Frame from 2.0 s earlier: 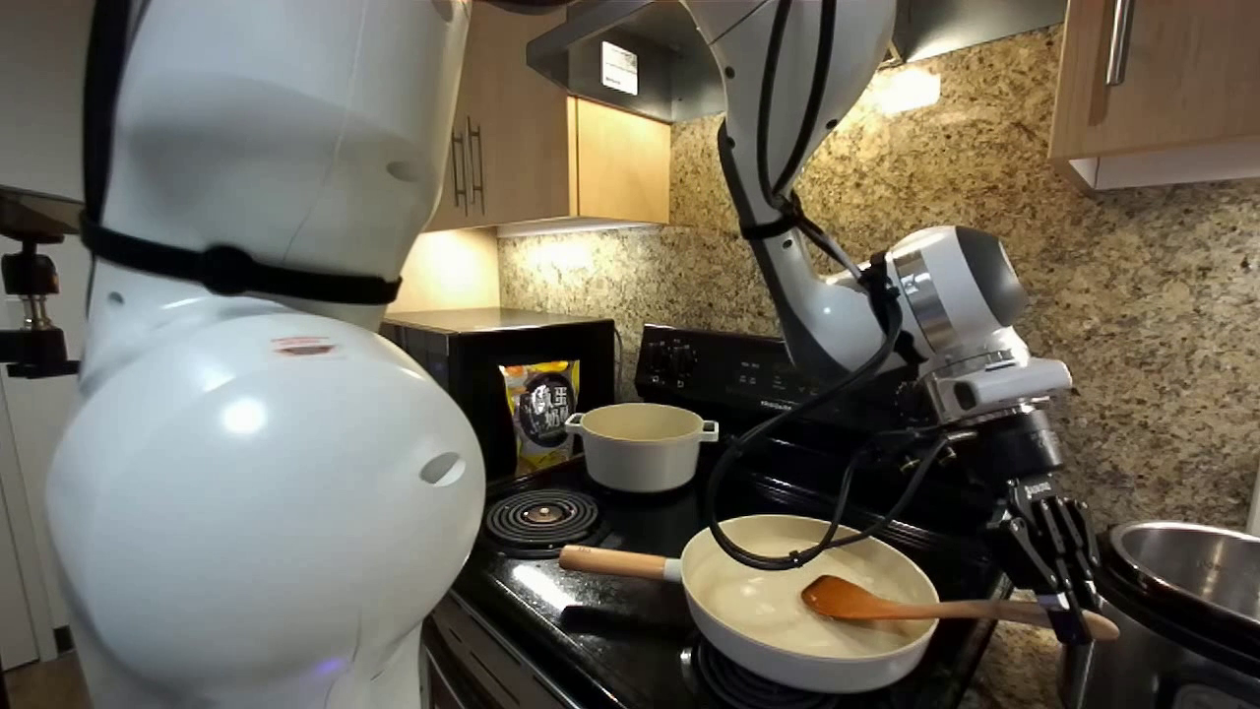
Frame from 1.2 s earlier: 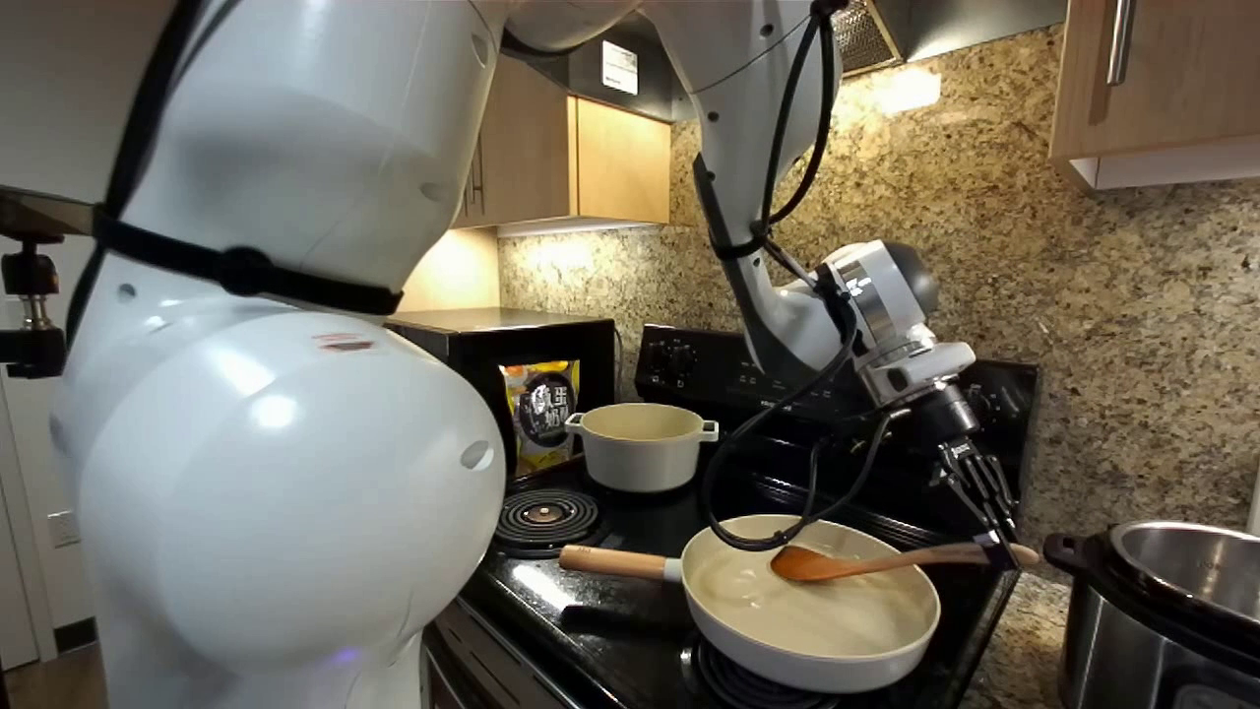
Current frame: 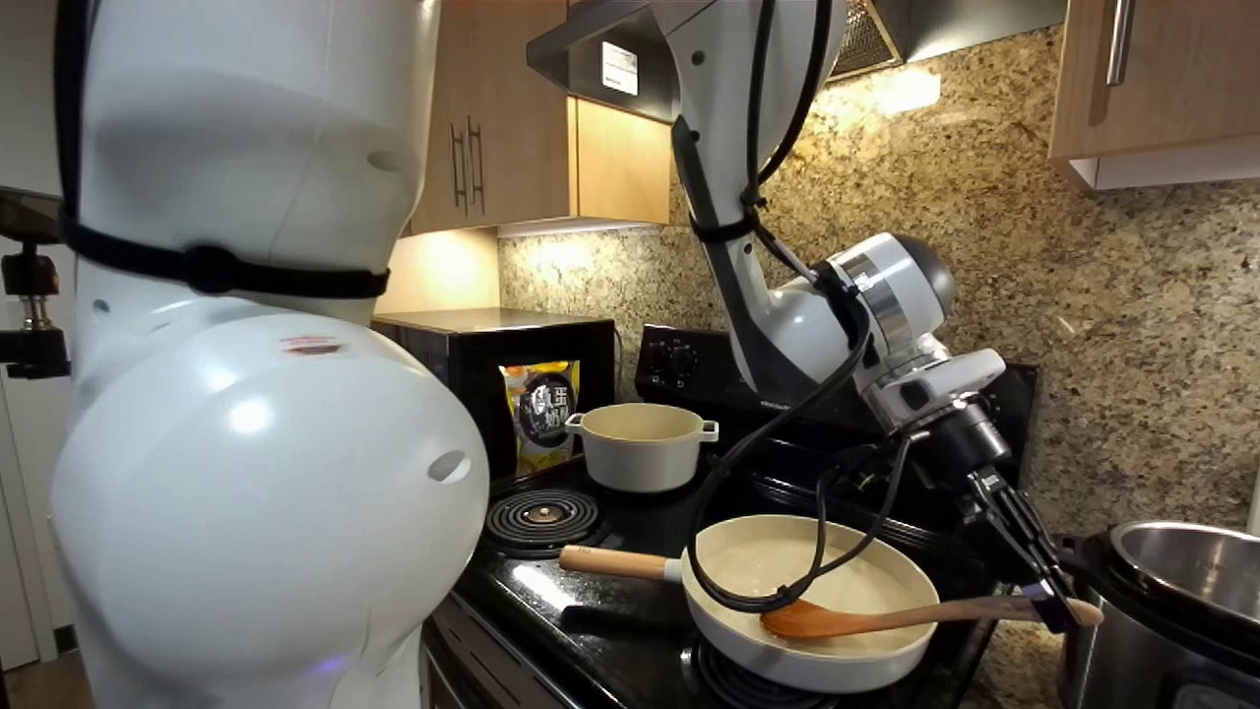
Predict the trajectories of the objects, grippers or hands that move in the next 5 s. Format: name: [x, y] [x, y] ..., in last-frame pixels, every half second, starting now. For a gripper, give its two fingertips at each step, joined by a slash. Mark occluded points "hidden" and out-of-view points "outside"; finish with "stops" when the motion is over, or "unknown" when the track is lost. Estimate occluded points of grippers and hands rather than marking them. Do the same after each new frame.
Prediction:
wooden spatula: [916, 614] [945, 585] [900, 571] [883, 574] [928, 599] [925, 584] [886, 580] [893, 601] [928, 598] [910, 588] [892, 590]
gripper: [1070, 628]/[1076, 618] [1095, 575]/[1101, 566] [1014, 540]/[1019, 533] [1000, 572]/[1005, 564] [1084, 613]/[1091, 604] [1062, 588]/[1071, 580] [1008, 588]/[1013, 582] [1047, 624]/[1050, 617] [1083, 610]/[1087, 603] [1058, 597]/[1063, 591] [1026, 620]/[1029, 614]

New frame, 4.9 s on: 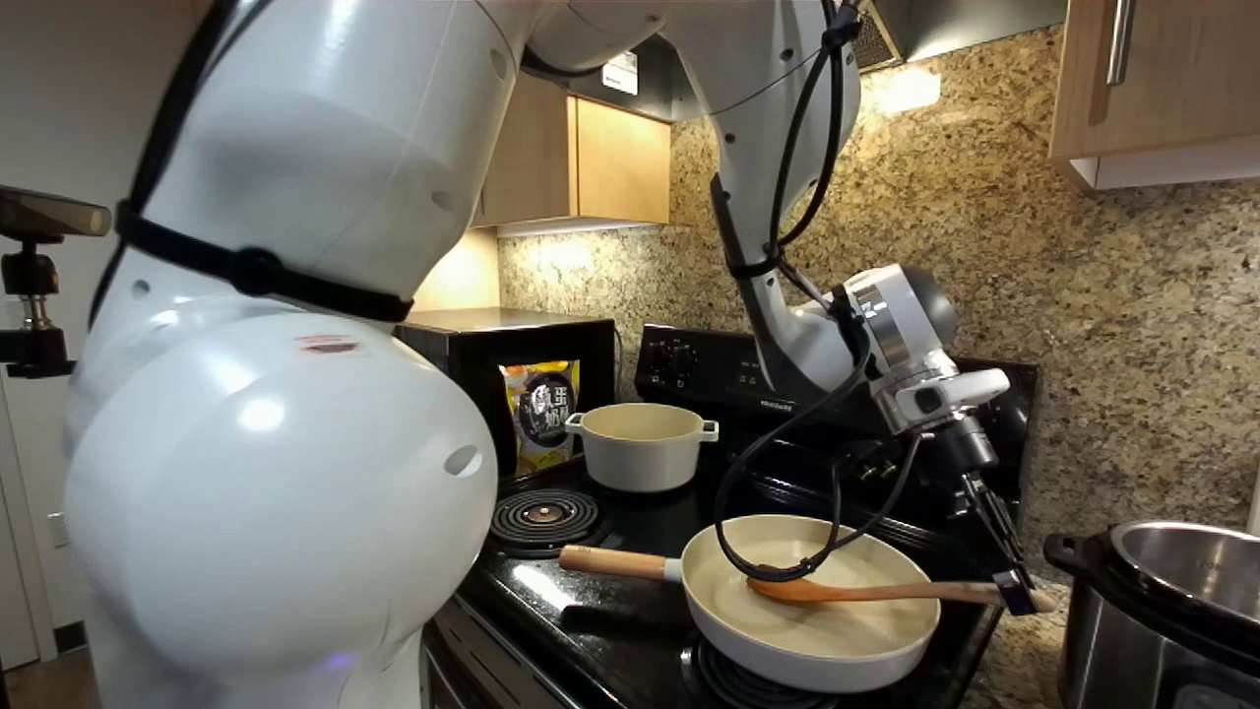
wooden spatula: [886, 591] [907, 589] [929, 588] [912, 576] [888, 574] [925, 613] [932, 611] [861, 572] [855, 587] [907, 607] [866, 587]
gripper: [1031, 612]/[1035, 606] [1035, 639]/[1041, 632] [1071, 625]/[1083, 618] [1047, 607]/[1057, 599] [998, 584]/[1006, 577] [1072, 651]/[1079, 642] [1100, 658]/[1109, 648] [974, 571]/[980, 564] [970, 606]/[977, 599] [1055, 640]/[1065, 632] [989, 603]/[999, 597]

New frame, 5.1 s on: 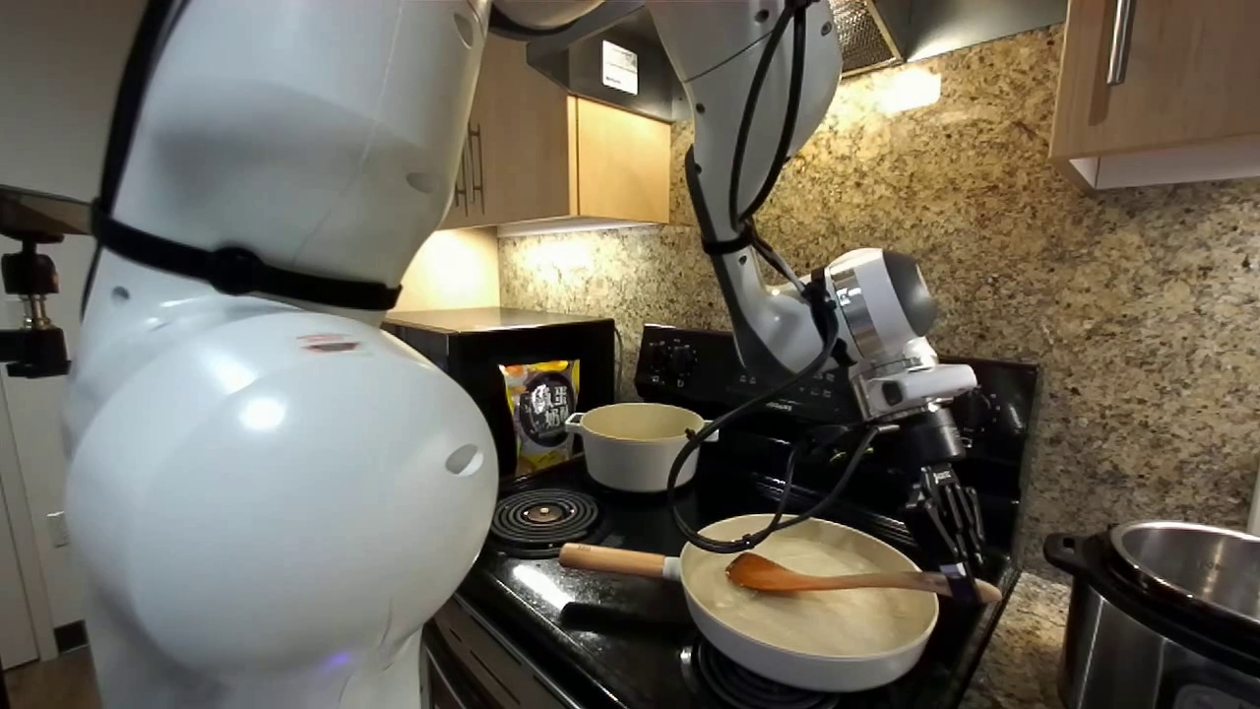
wooden spatula: [853, 581] [865, 607] [902, 599] [884, 588] [884, 603] [885, 608] [885, 613] [884, 612] [879, 600] [914, 601] [894, 613]
gripper: [974, 604]/[983, 598] [994, 645]/[1003, 639] [1040, 625]/[1049, 619] [1016, 610]/[1025, 606] [1024, 634]/[1033, 630] [1059, 633]/[1071, 629] [1056, 644]/[1067, 640] [1012, 671]/[1019, 668] [990, 652]/[1002, 649] [1058, 642]/[1072, 637] [1038, 665]/[1051, 660]

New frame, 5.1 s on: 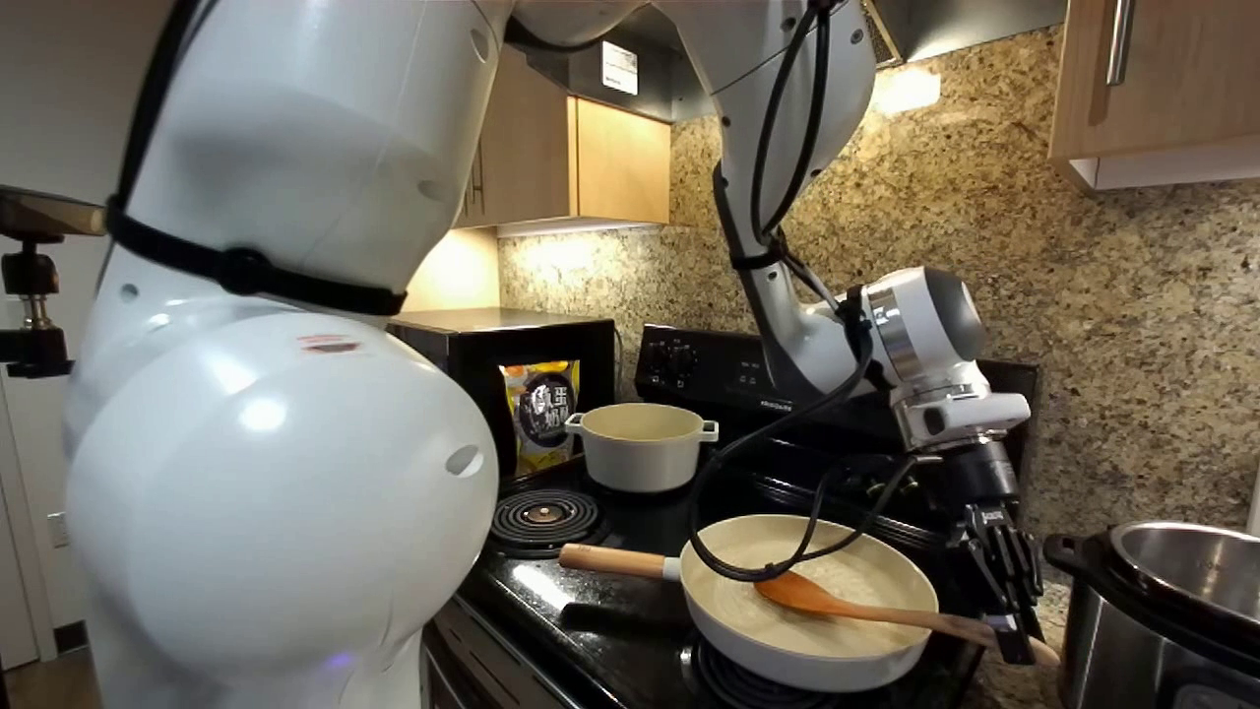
wooden spatula: [892, 614] [867, 587] [895, 593] [895, 601] [863, 593] stops
gripper: [1028, 663]/[1040, 658] [972, 614]/[984, 609] [1021, 641]/[1036, 635] [1016, 665]/[1031, 659] [967, 651]/[982, 645] [959, 648]/[992, 634] [979, 605]/[1024, 572] [933, 541]/[966, 510] [840, 517]/[878, 490] [799, 497]/[839, 462] [780, 474]/[801, 436]

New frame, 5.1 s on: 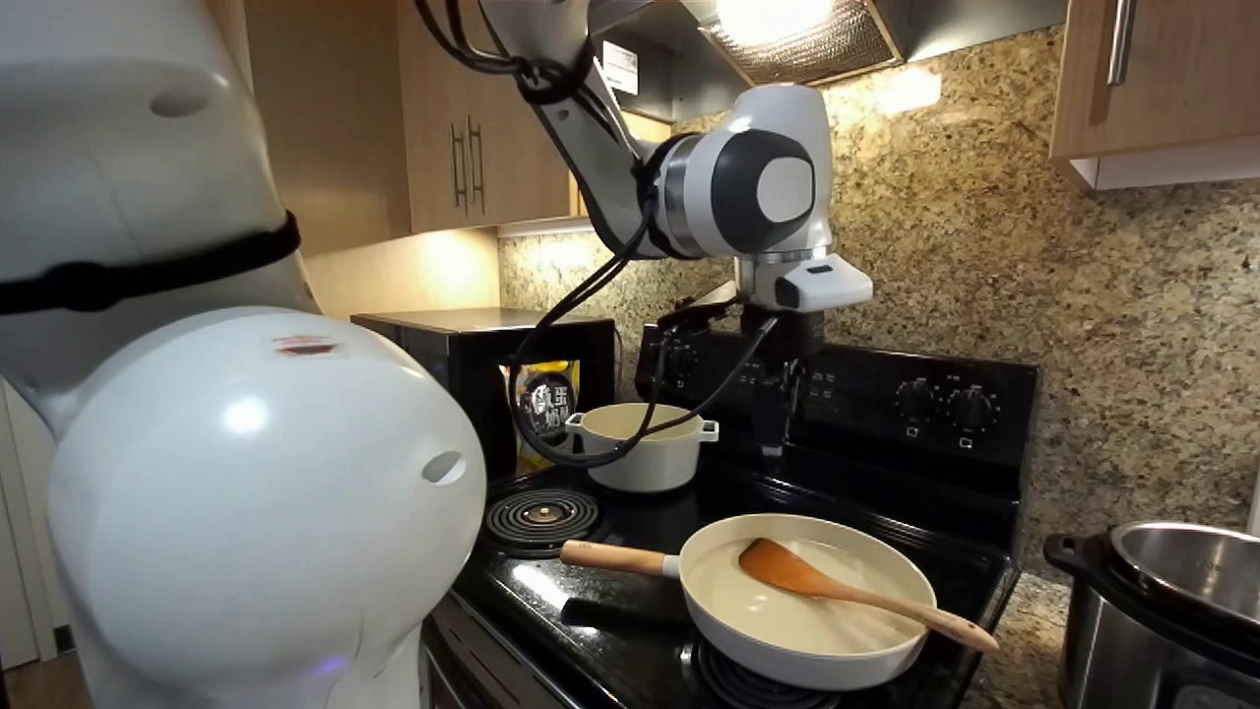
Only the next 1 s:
gripper: [776, 473]/[794, 436] [761, 488]/[754, 458] [818, 529]/[758, 498]

